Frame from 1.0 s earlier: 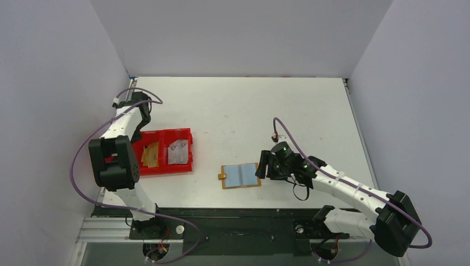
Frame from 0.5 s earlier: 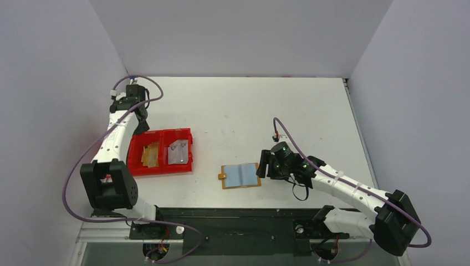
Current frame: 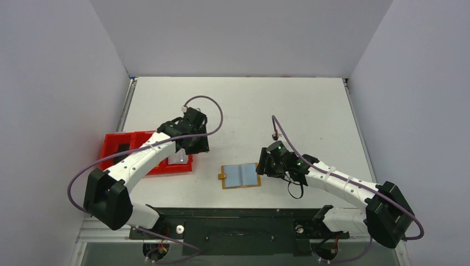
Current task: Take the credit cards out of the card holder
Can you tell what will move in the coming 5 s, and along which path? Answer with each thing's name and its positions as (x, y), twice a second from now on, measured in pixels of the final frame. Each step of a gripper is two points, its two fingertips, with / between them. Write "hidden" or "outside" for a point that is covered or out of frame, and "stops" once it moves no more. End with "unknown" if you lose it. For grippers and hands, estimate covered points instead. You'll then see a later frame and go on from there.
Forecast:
robot's left gripper: (198, 151)/(206, 150) (214, 172)/(218, 172) (219, 177)/(222, 177) (222, 177)/(225, 177) (224, 177)/(226, 176) (225, 176)/(226, 176) (225, 176)/(226, 176) (225, 176)/(226, 176) (228, 176)/(229, 176) (228, 176)/(229, 176) (221, 173)/(223, 172)
robot's right gripper: (257, 170)/(268, 172) (249, 176)/(259, 178) (250, 177)/(253, 178) (244, 175)/(252, 176) (258, 171)/(271, 175) (252, 167)/(265, 173) (251, 164)/(263, 172) (248, 164)/(259, 172) (231, 165)/(241, 171) stops

